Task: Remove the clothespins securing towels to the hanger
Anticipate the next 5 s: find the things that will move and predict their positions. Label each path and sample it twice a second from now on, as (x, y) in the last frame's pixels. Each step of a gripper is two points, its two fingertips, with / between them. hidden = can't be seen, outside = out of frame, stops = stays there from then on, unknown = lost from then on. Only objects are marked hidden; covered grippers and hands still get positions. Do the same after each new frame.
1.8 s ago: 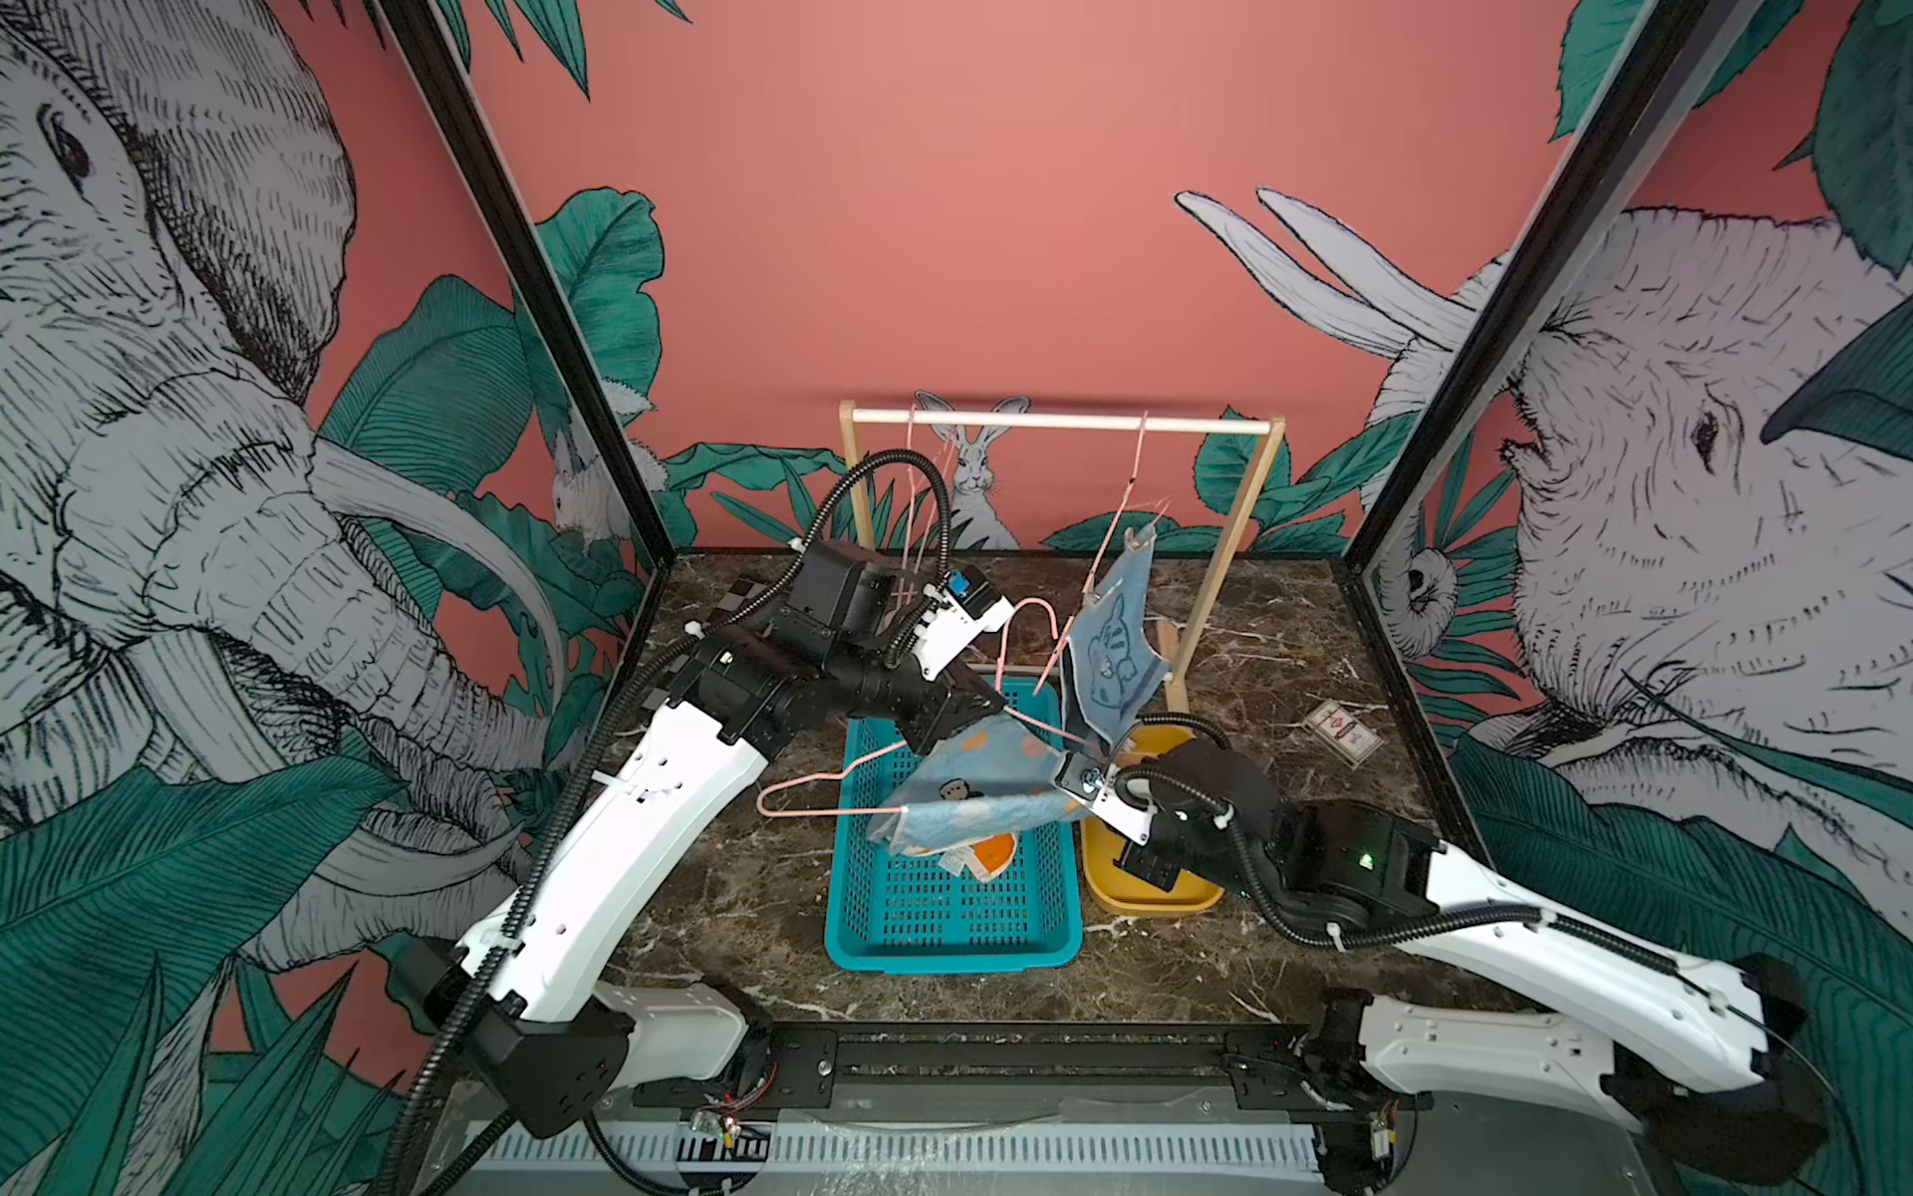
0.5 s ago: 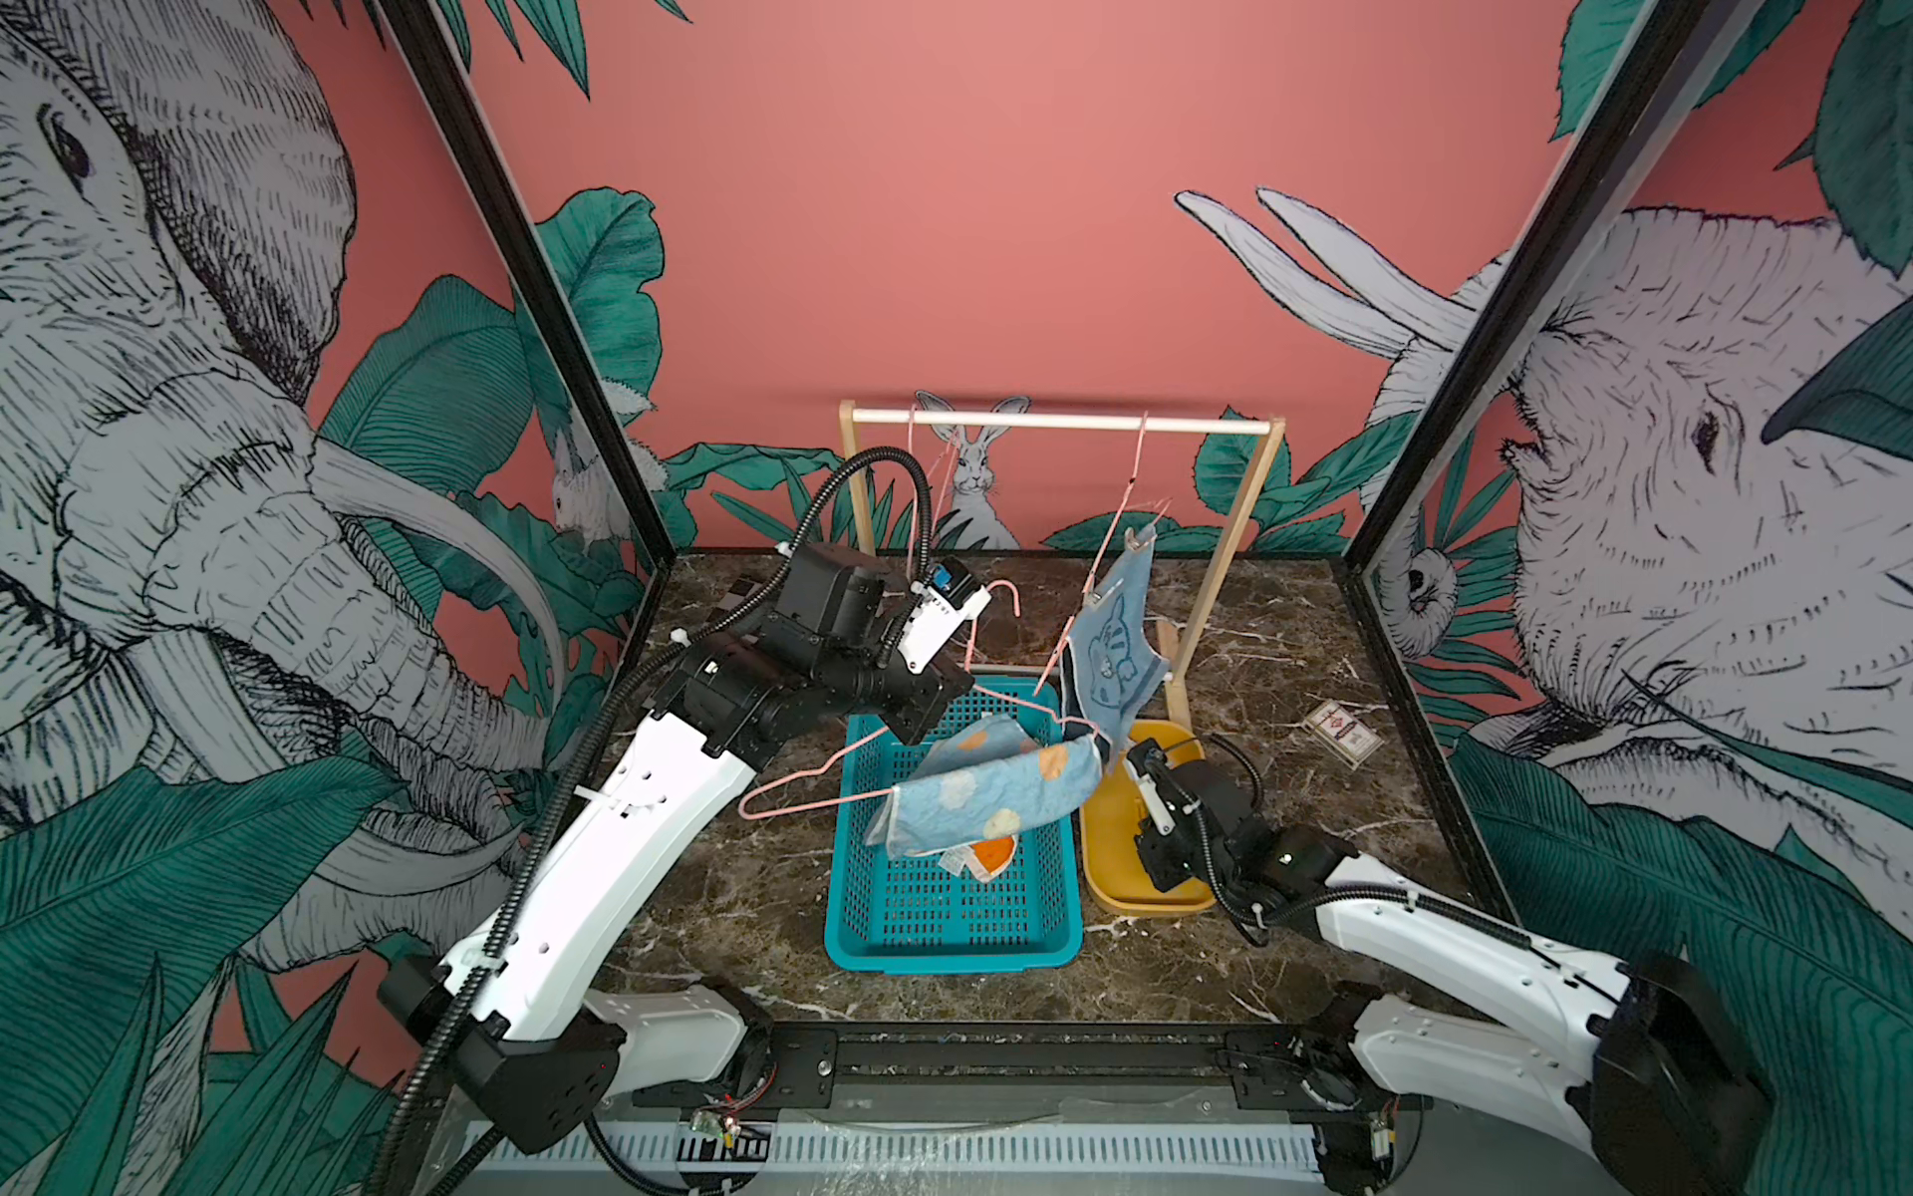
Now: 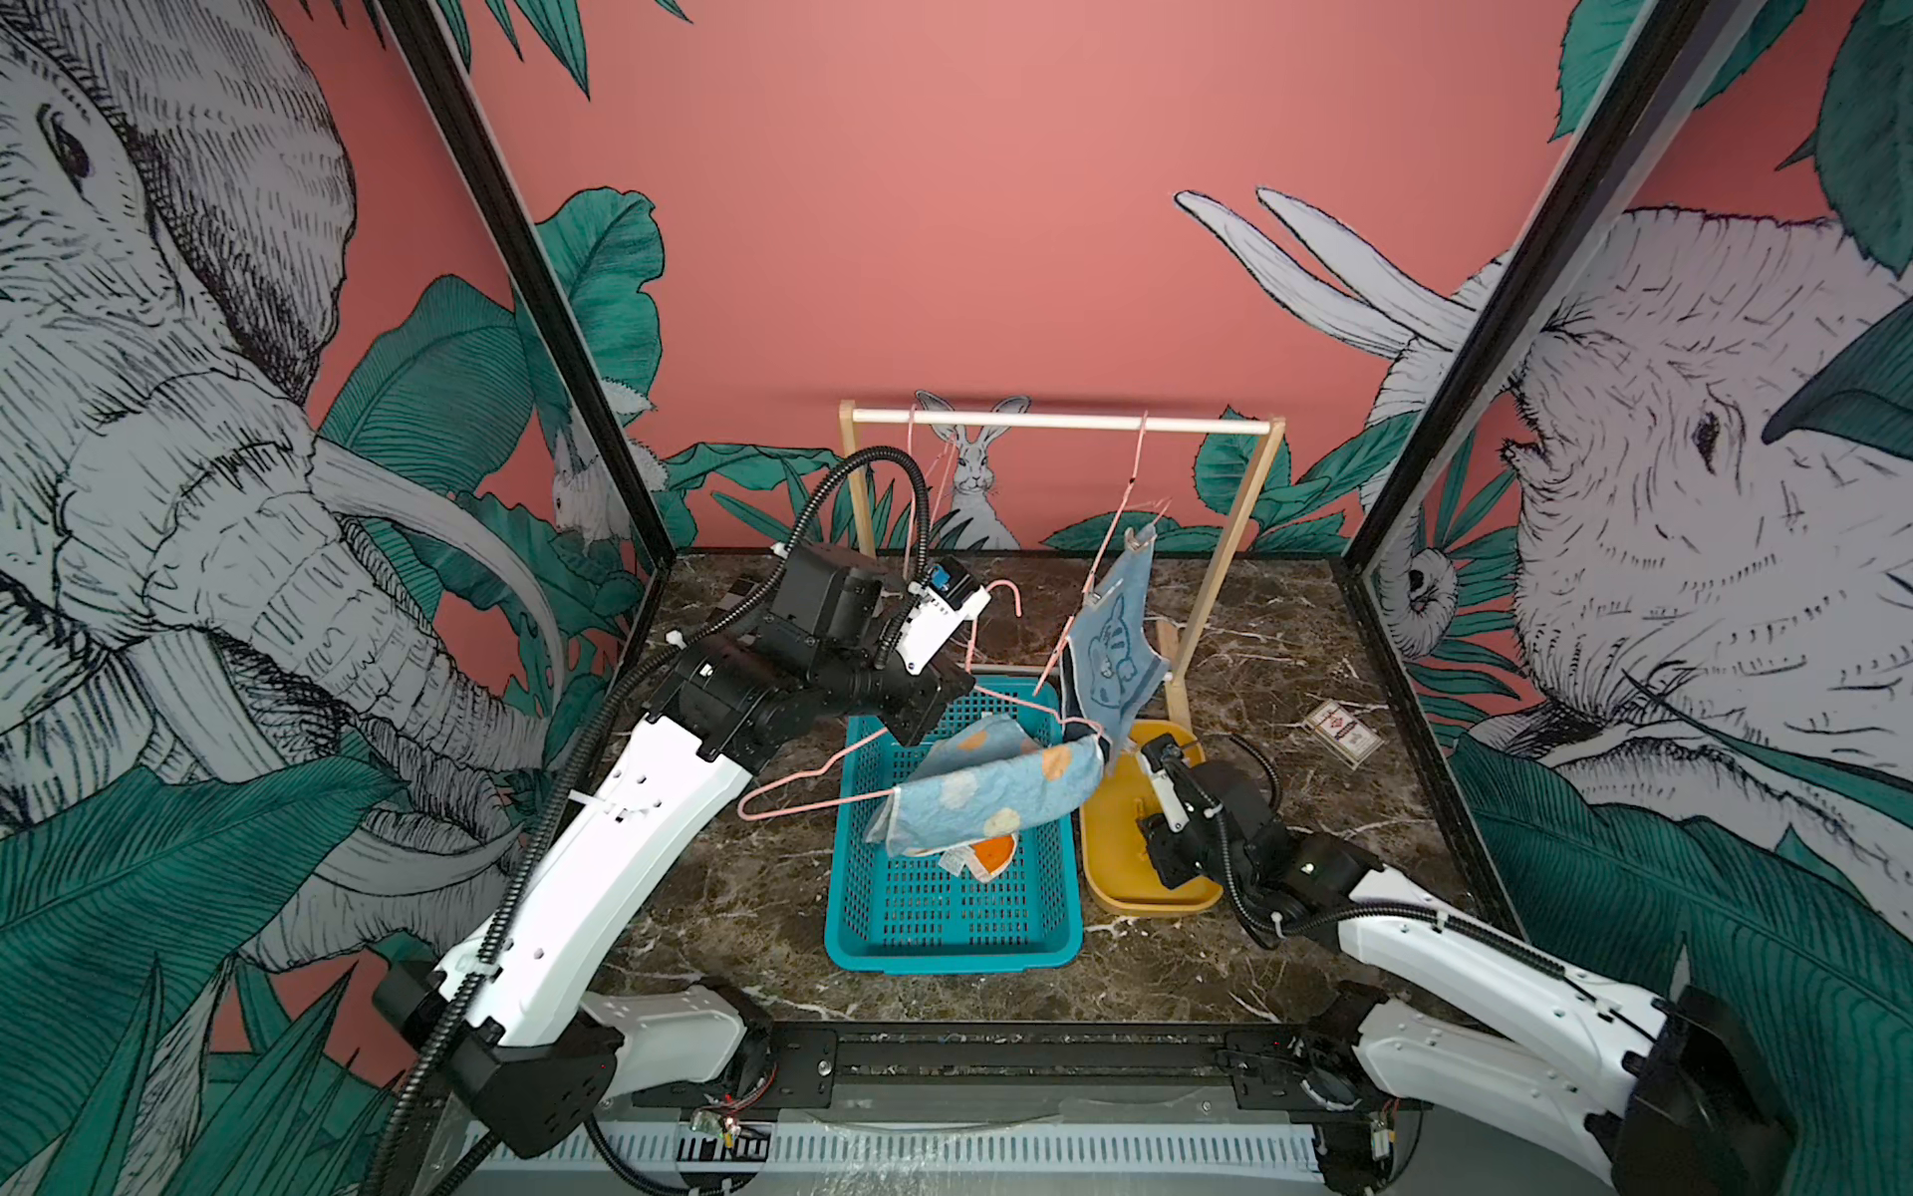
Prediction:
pink wire hanger: (936, 727) (936, 727) (936, 727) (934, 730) (931, 739) (927, 747) (912, 759) (903, 762) (887, 765) (866, 774) (845, 774)
blue towel with coloured dots: (986, 789) (986, 786) (983, 786) (985, 792) (990, 807) (995, 822) (1016, 807) (1022, 784) (1025, 798) (1027, 848) (993, 854)
robot's left gripper: (970, 682)/(971, 682) (971, 682)/(971, 683) (970, 682)/(970, 683) (970, 677)/(971, 677) (972, 685)/(973, 686) (968, 706)/(969, 707) (960, 715)/(961, 716) (947, 715)/(948, 715) (918, 702)/(918, 702) (899, 713)/(900, 713) (878, 711)/(878, 711)
robot's right gripper: (1139, 820)/(1162, 809) (1110, 789)/(1133, 776) (1086, 773)/(1097, 766) (1098, 768)/(1098, 768) (1083, 762)/(1083, 762) (1075, 742)/(1075, 742) (1077, 719)/(1077, 718) (1069, 687)/(1069, 687) (1068, 683)/(1068, 683) (1039, 742)/(1039, 742) (997, 786)/(997, 786)

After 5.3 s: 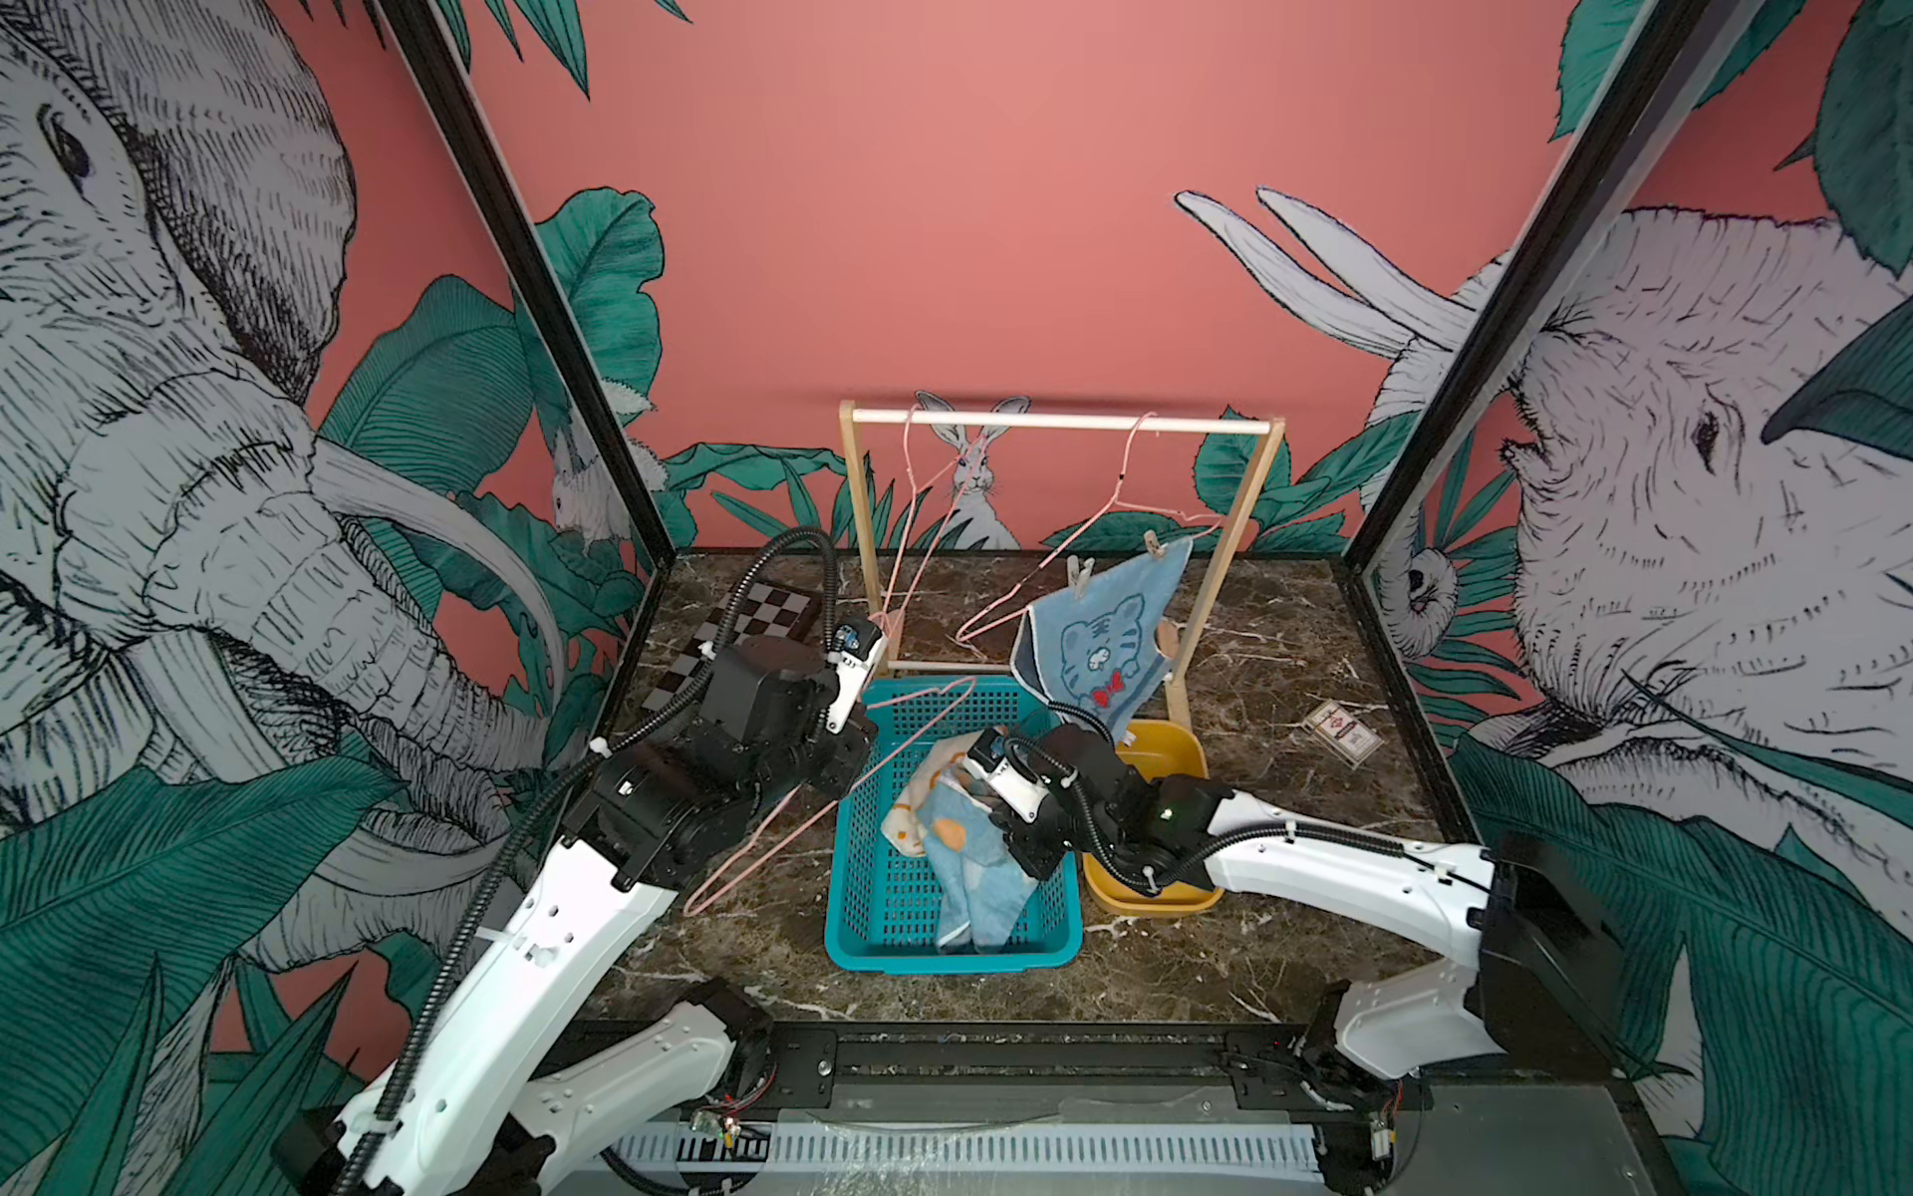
pink wire hanger: (831, 774) (830, 768) (828, 762) (836, 742) (849, 712) (857, 684) (870, 645) (899, 601) (928, 569) (956, 538) (958, 543)
robot's left gripper: (858, 708)/(859, 709) (848, 696)/(849, 696) (856, 690)/(857, 691) (859, 676)/(860, 676) (869, 645)/(870, 645) (869, 621)/(870, 622) (887, 584)/(888, 584) (911, 543)/(912, 543) (942, 500)/(942, 500) (958, 481)/(959, 482) (955, 490)/(966, 493)
robot's right gripper: (991, 818)/(991, 818) (995, 836)/(996, 835) (993, 810)/(1018, 784) (1046, 732)/(1084, 703) (1069, 602)/(1113, 597) (1042, 556)/(1078, 559) (1046, 548)/(1069, 551) (1065, 561)/(1077, 563) (1086, 571)/(1098, 571) (1095, 590)/(1109, 590) (1117, 606)/(1132, 605)

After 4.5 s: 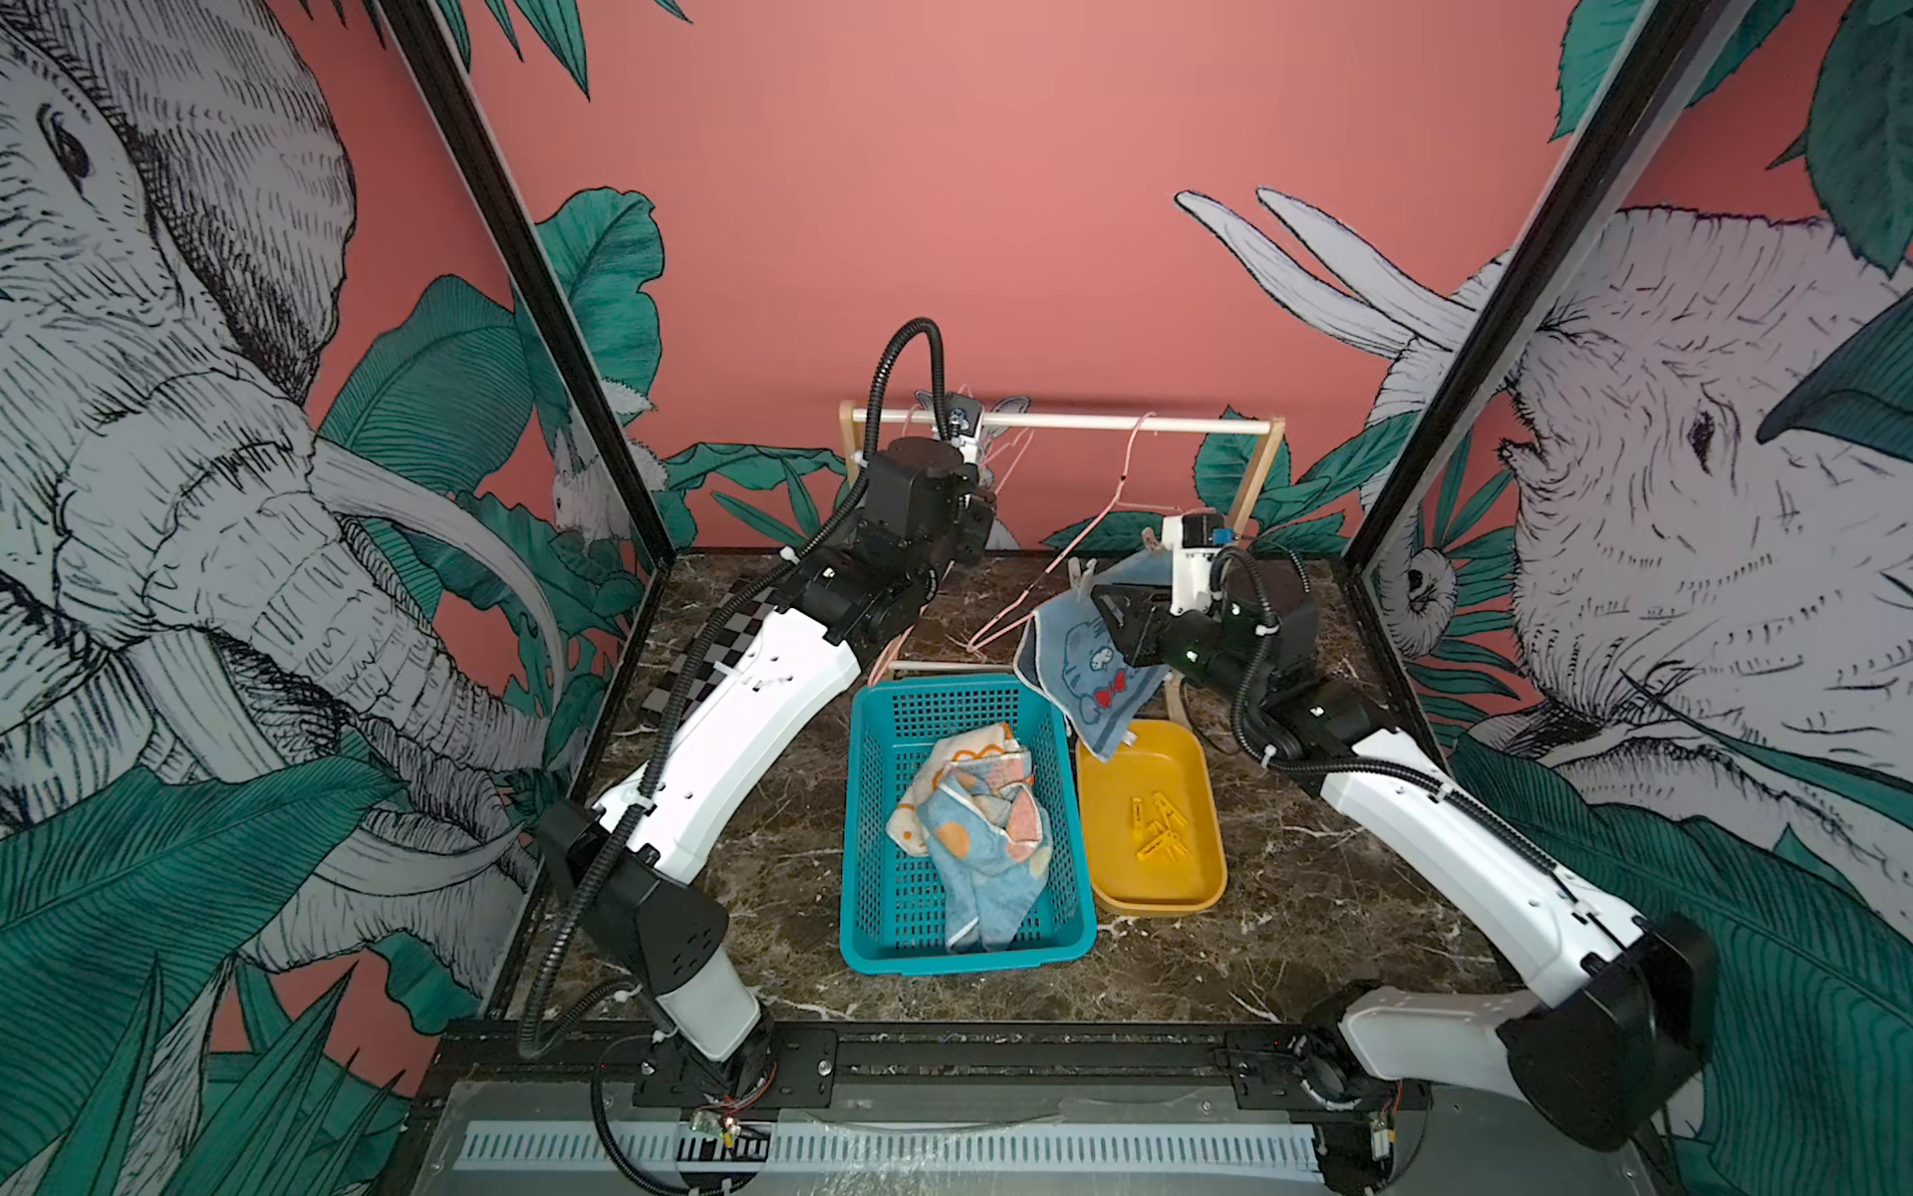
pink wire hanger: (1097, 544) (1097, 544) (1097, 544) (1097, 544) (1097, 544) (1097, 544) (1103, 545) (1111, 547) (1100, 545) (1075, 553) (1042, 566)
grey clothespin: (1079, 574) (1079, 574) (1079, 574) (1079, 574) (1079, 574) (1079, 574) (1085, 574) (1093, 574) (1086, 572) (1061, 581) (1025, 598)
robot's left gripper: (958, 481)/(959, 482) (955, 490)/(966, 493) (942, 503)/(972, 512) (988, 506)/(1021, 524) (1062, 534)/(1094, 559) (1100, 488)/(1134, 510) (1109, 487)/(1139, 504) (1121, 493)/(1125, 496) (1119, 496)/(1119, 496) (1108, 471)/(1108, 472) (1053, 505)/(1054, 505)
robot's right gripper: (1095, 590)/(1109, 590) (1117, 606)/(1132, 605) (1129, 623)/(1145, 621) (1159, 674)/(1178, 670) (1180, 718)/(1200, 713) (1189, 741)/(1209, 736) (1193, 746)/(1212, 742) stops

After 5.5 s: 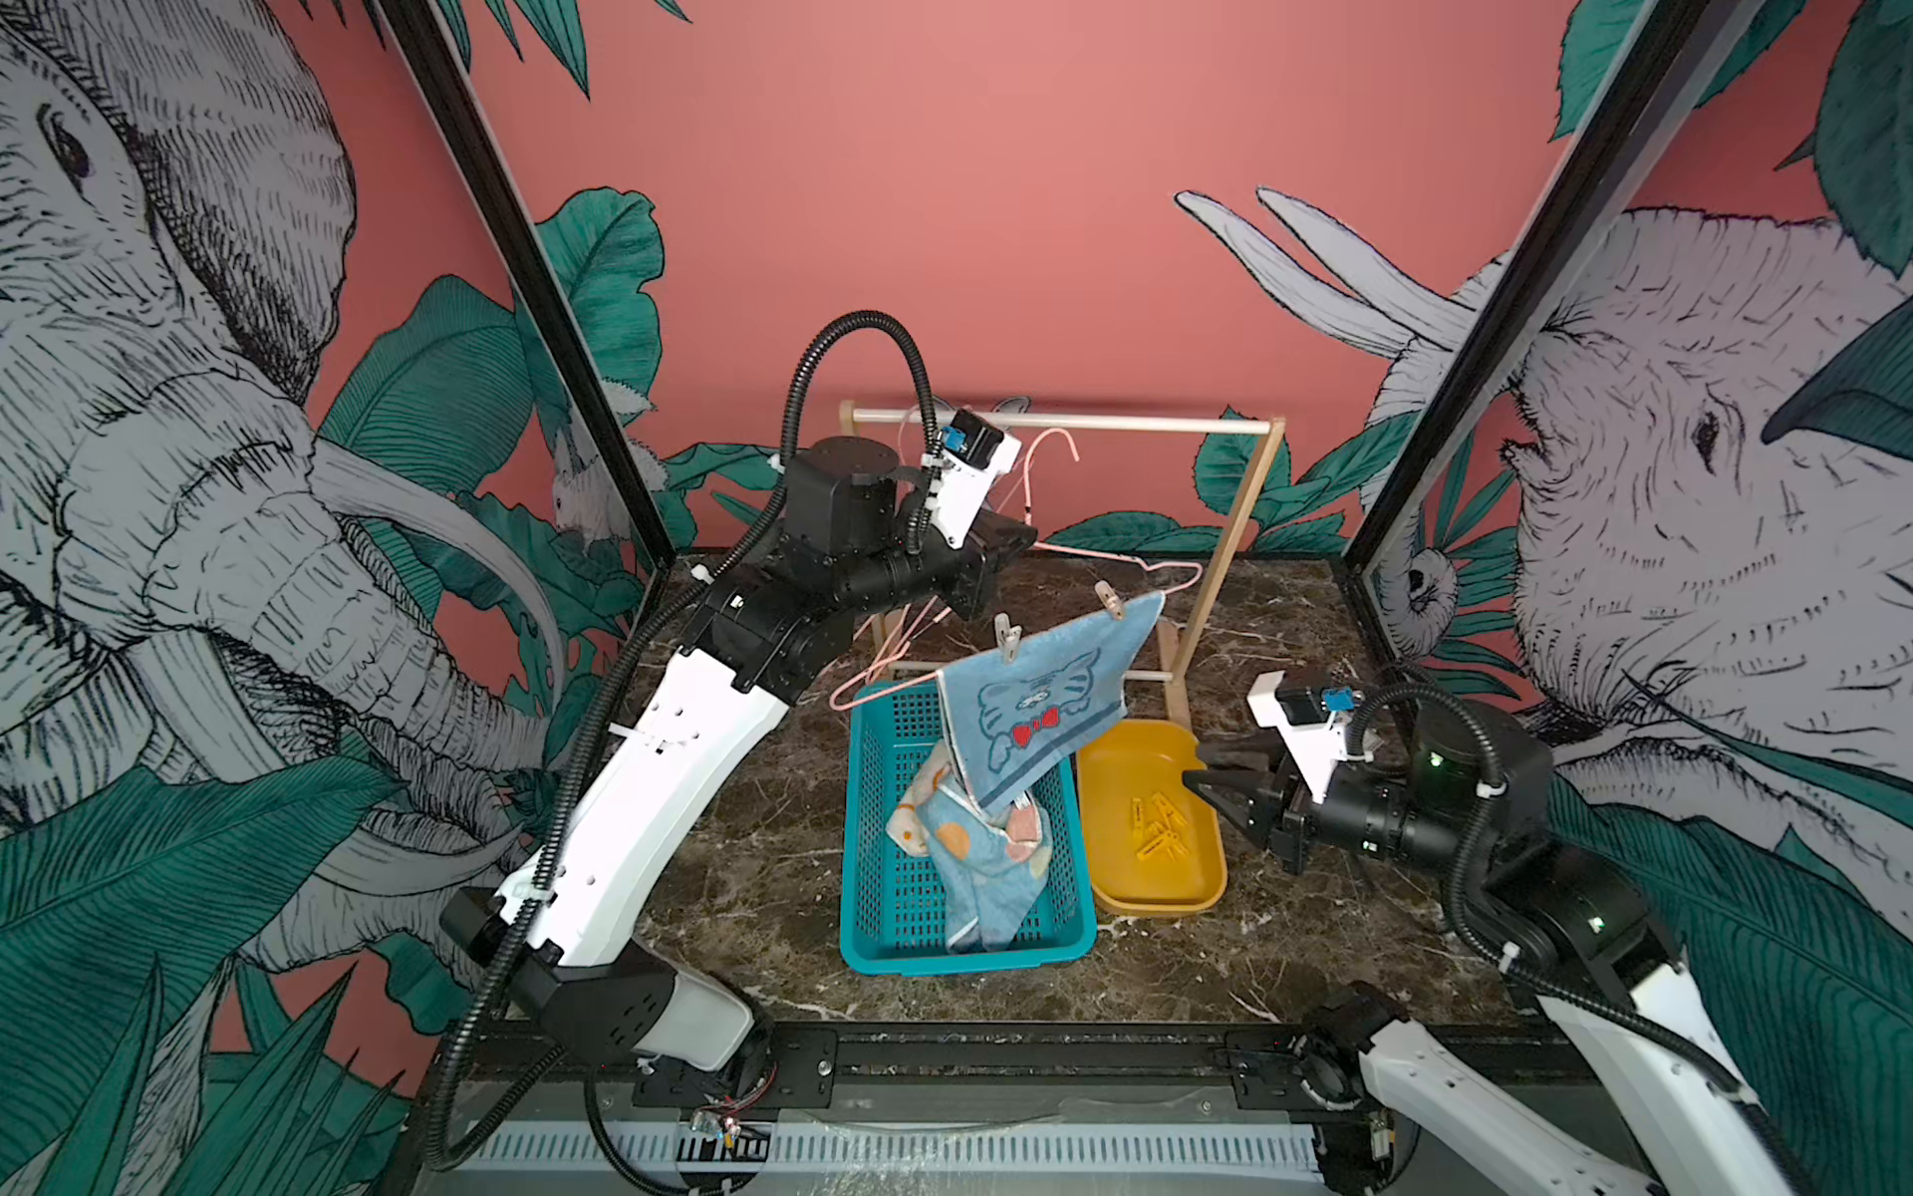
pink wire hanger: (956, 547) (962, 544) (968, 538) (974, 532) (979, 527) stops
pink wire hanger: (1025, 598) (1040, 625) (1046, 655) (1052, 661) (1059, 666) (1064, 684) stops
blue bear towel: (1043, 697) (1055, 721) (1052, 747) (1056, 753) (1060, 759) (1064, 771) stops
grey clothespin: (1007, 634) (1022, 664) (1028, 697) (1034, 706) (1037, 716) (1037, 737) (1040, 746) (1042, 742) (1043, 739) (1045, 733) (1064, 721)
pale pink clothespin: (1106, 598) (1130, 634) hidden hidden hidden hidden hidden hidden hidden hidden hidden
robot's left gripper: (1032, 534)/(1033, 534) (1051, 560)/(1051, 561) (1057, 591)/(1057, 591) (1068, 600)/(1068, 601) (1072, 603)/(1072, 603) (1077, 624)/(1077, 624) stops
robot's right gripper: (1180, 775)/(1191, 755) (1107, 795)/(1117, 773) (1054, 731)/(1064, 706) (1026, 727)/(1035, 702) (1038, 760)/(1047, 728) (1045, 770)/(1062, 714) (1033, 769)/(1046, 712) (1029, 769)/(1037, 727) (1030, 759)/(1035, 735) (1032, 748)/(1034, 737) (1052, 735)/(1054, 727)

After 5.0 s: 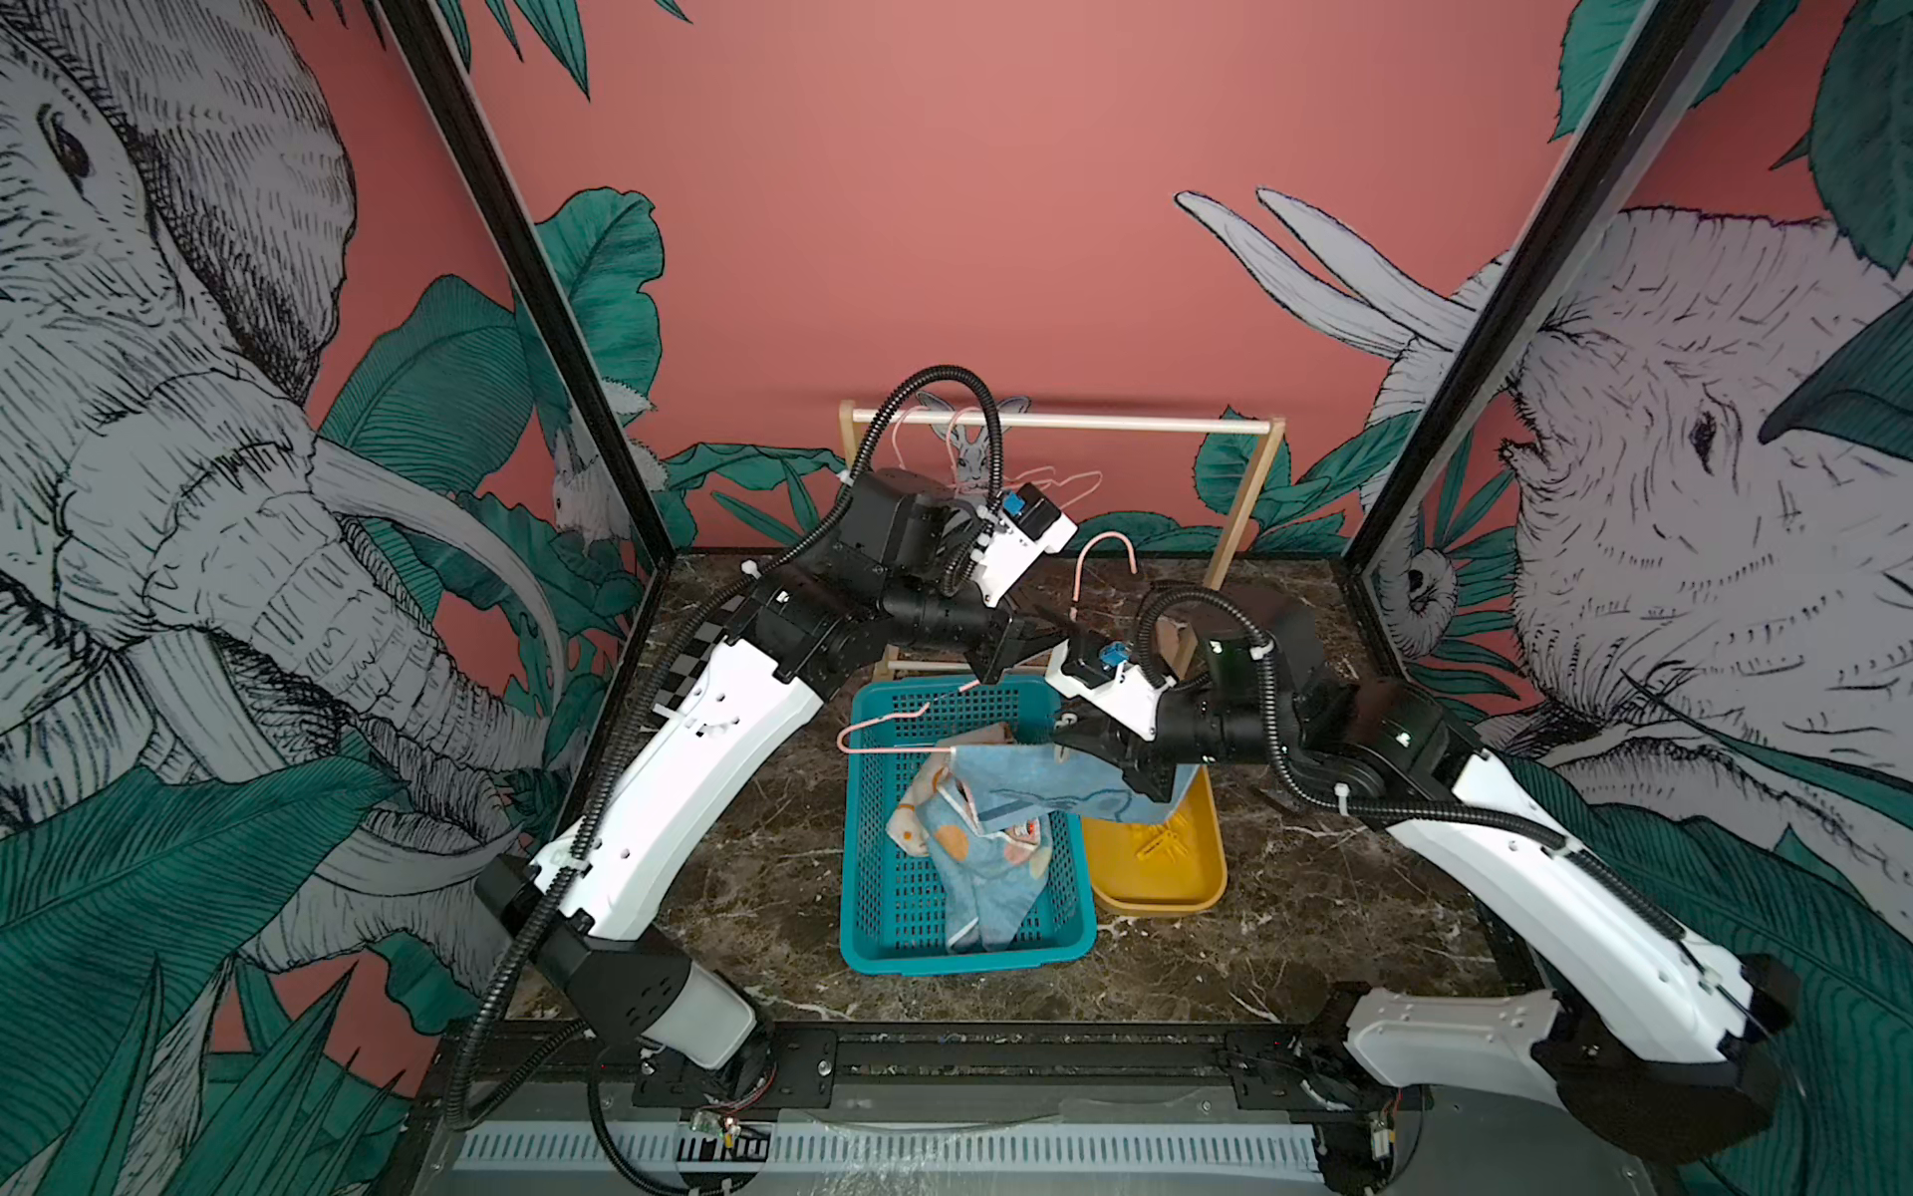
pink wire hanger: (1061, 691) (1025, 662) (993, 644) (983, 640) (986, 646) (1007, 677) (1019, 704) (1024, 707) (1030, 698) (1029, 705) (1031, 713)
blue bear towel: (1067, 783) (1049, 754) (1035, 737) (1031, 733) (1031, 737) (1039, 761) (1038, 780) stops
grey clothespin: (1064, 721) (1096, 804) (1126, 839) (1132, 841) (1113, 842) stops
pale pink clothespin: hidden (1097, 664) (1081, 646) (1071, 639) (1072, 646) (1096, 697) (1110, 740) (1118, 756) (1123, 764) stops
robot's left gripper: (1075, 631)/(1075, 631) (1042, 604)/(1042, 605) (1003, 581)/(1003, 581) (996, 580)/(996, 580) (998, 586)/(998, 586) (1018, 618)/(1018, 618) (1035, 656)/(1035, 657) (1037, 657)/(1038, 657) (1042, 640)/(1042, 641) (1044, 651)/(1044, 651) (1045, 660)/(1045, 661)
robot's right gripper: (1052, 735)/(1054, 727) (1087, 799)/(1090, 792) (1127, 839)/(1132, 834) (1137, 828)/(1145, 824) (1131, 822)/(1160, 811) (1156, 759)/(1186, 740) (1120, 758)/(1137, 726) (1094, 785)/(1103, 750) (1114, 814)/(1123, 779) (1130, 806)/(1148, 759) (1116, 807)/(1135, 753)

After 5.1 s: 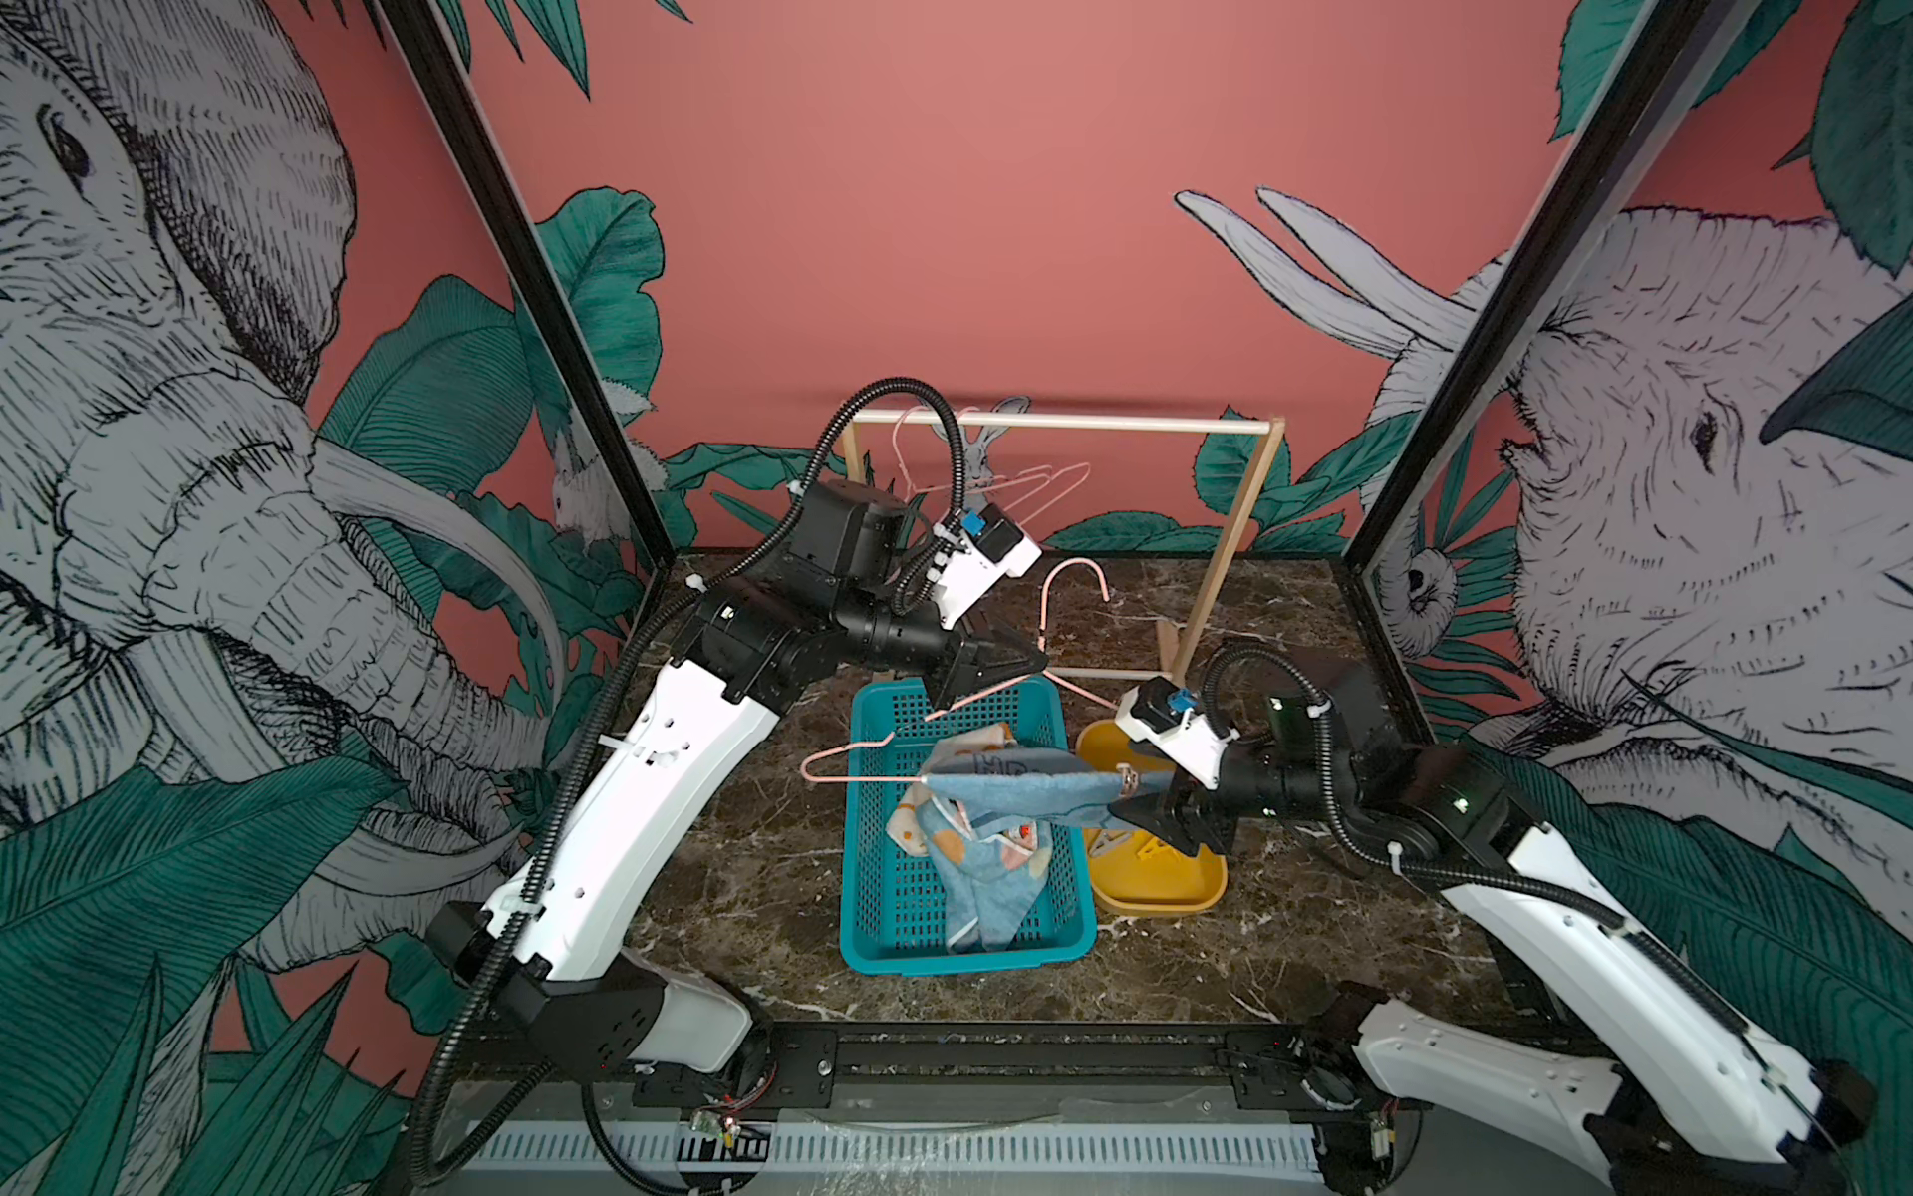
pink wire hanger: (1031, 715) (1034, 718) (1031, 718) (1031, 718) (1016, 707) (971, 673) (956, 660) stops
blue bear towel: (1043, 792) (1043, 792) (1043, 795) (1043, 798) (1045, 793) (1040, 756) (1035, 744) stops
pale pink clothespin: (1130, 777) (1127, 768) (1124, 765) (1126, 753) (1143, 751) (1154, 819) (1156, 827) (1147, 835) stops
robot's left gripper: (1045, 661)/(1045, 662) (1045, 662)/(1045, 663) (1045, 664)/(1045, 664) (1045, 663)/(1045, 664) (1032, 655)/(1033, 655) (987, 615)/(987, 615) (973, 601)/(973, 601) stops
robot's right gripper: (1109, 807)/(1128, 752) (1107, 795)/(1120, 759) (1109, 784)/(1116, 764) (1109, 771)/(1114, 758) (1132, 757)/(1137, 747) (1145, 811)/(1146, 810) (1155, 805)/(1156, 805) (1141, 806)/(1168, 796) (1133, 754)/(1160, 739) (1122, 701)/(1142, 689) (1132, 697)/(1133, 697)

